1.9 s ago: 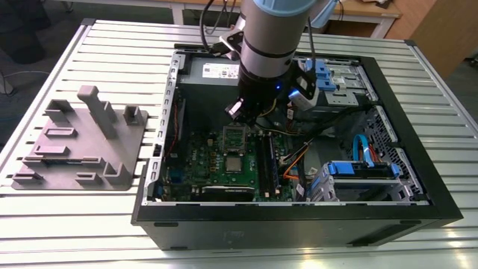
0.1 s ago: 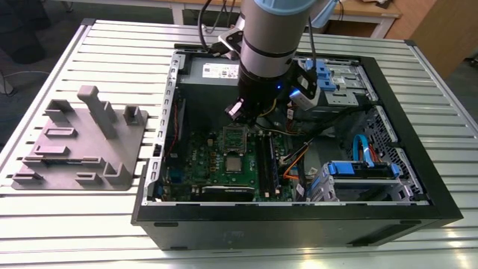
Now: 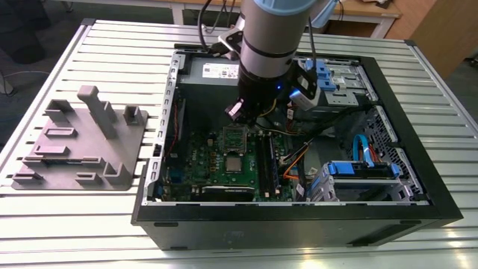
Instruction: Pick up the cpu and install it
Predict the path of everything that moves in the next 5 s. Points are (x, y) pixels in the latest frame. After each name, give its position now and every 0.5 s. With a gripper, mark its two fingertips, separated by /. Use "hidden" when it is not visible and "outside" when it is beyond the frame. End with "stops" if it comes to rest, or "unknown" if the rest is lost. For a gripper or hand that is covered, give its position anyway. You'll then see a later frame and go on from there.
metal CPU socket load plate: (234, 139) (234, 140) (235, 140) (235, 140) (235, 142) (235, 144) (234, 149) (234, 160) (234, 164) stops
gripper: (252, 129)/(252, 129) (252, 130)/(252, 130) (252, 133)/(252, 133) (253, 136)/(253, 136) (253, 139)/(253, 139) (253, 142)/(253, 142) (254, 146)/(254, 146) stops

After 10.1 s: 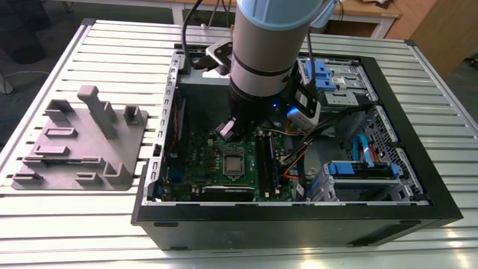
gripper: (247, 144)/(247, 145) (247, 144)/(247, 145) (247, 144)/(247, 144) (247, 142)/(247, 142) (251, 141)/(251, 142) (257, 141)/(256, 141) (260, 140)/(259, 141) (260, 139)/(260, 140) (260, 136)/(260, 137) (260, 133)/(260, 134) (259, 132)/(258, 132)

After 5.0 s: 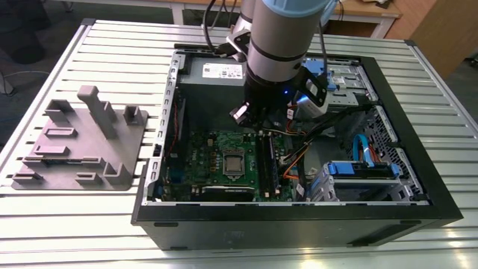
gripper: (259, 132)/(258, 132) (256, 132)/(256, 132) (255, 132)/(254, 132) (254, 132)/(254, 132) (253, 131)/(253, 132) (251, 132)/(251, 132) (250, 133)/(250, 133) (251, 136)/(251, 136) (251, 139)/(251, 140) stops

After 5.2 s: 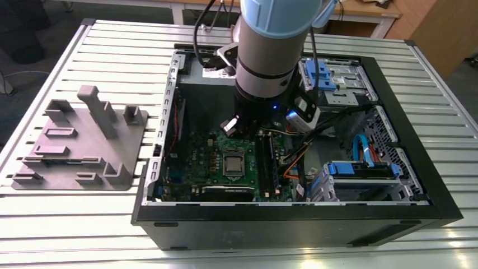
thin metal socket lever: (246, 145) (246, 146) (246, 146) (246, 146) (246, 148) (246, 149) (246, 151) (246, 153) stops
gripper: (252, 142)/(251, 142) (252, 144)/(251, 144) (252, 144)/(251, 144) (252, 146)/(252, 146) (252, 149)/(252, 149) (252, 150)/(252, 150) (252, 155)/(252, 155) (252, 160)/(251, 160) (251, 162)/(251, 163) stops

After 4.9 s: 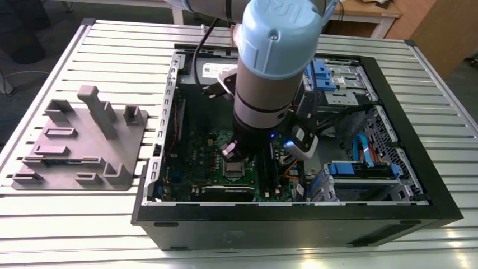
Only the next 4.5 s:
gripper: (252, 165)/(251, 165) (252, 166)/(252, 166) (252, 168)/(252, 168) (252, 171)/(252, 171) (252, 174)/(252, 174) (253, 176)/(252, 176) (253, 179)/(253, 179) stops

